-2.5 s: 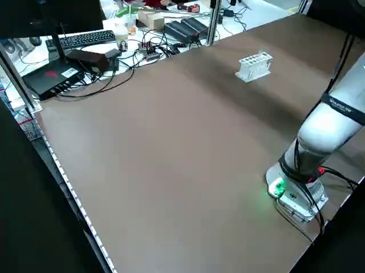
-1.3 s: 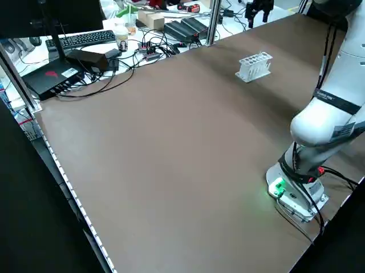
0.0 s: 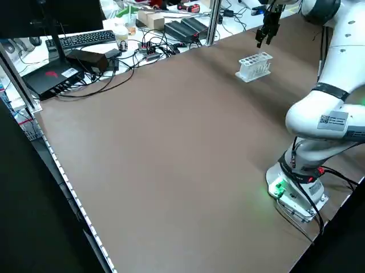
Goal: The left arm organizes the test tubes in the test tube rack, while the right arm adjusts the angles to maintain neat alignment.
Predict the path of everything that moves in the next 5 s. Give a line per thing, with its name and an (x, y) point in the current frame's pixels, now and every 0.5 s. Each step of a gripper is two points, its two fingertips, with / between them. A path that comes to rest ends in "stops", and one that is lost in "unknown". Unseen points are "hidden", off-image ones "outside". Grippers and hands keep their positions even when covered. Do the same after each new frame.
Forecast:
black robot gripper: (258, 47)/(268, 44) (259, 50)/(267, 47) (258, 51)/(266, 49) (258, 53)/(265, 51) (257, 55)/(263, 53) stops

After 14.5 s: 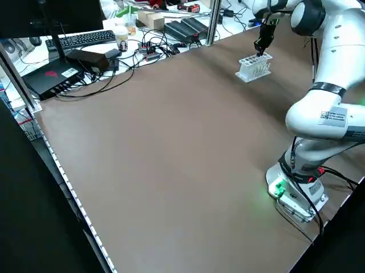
clear glass test tube: (258, 60) (258, 58) (259, 56) (260, 54) (260, 52) (261, 50) (262, 48) (263, 46) (263, 45) (262, 44) (261, 42)
black robot gripper: (258, 56)/(261, 55) (259, 54)/(262, 53) (260, 52)/(262, 51) (260, 50)/(263, 49) (261, 48)/(264, 47) (262, 46)/(265, 45) (263, 44)/(266, 42) (264, 41)/(267, 40) (264, 40)/(267, 39) (263, 39)/(266, 38) (262, 38)/(265, 37)

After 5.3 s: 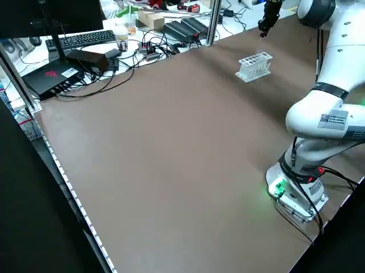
clear glass test tube: (261, 42) (260, 43) (259, 44) (258, 45) (258, 46) (256, 50) (255, 55) (253, 59) stops
black robot gripper: (262, 37)/(265, 36) (261, 38)/(264, 37) (261, 39)/(263, 38) (260, 40)/(263, 39) (259, 41)/(262, 40) (252, 29)/(254, 28) (244, 18)/(246, 16) (237, 7)/(239, 5) outside outside (275, 38)/(276, 39)

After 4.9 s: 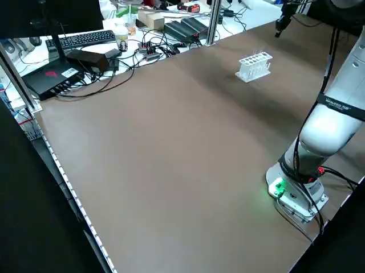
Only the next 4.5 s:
black robot gripper: (276, 36)/(278, 37) (271, 42)/(272, 43) (265, 48)/(267, 48) (262, 51)/(263, 52) (261, 50)/(263, 51) (262, 50)/(263, 50) (265, 51)/(266, 52) outside outside outside

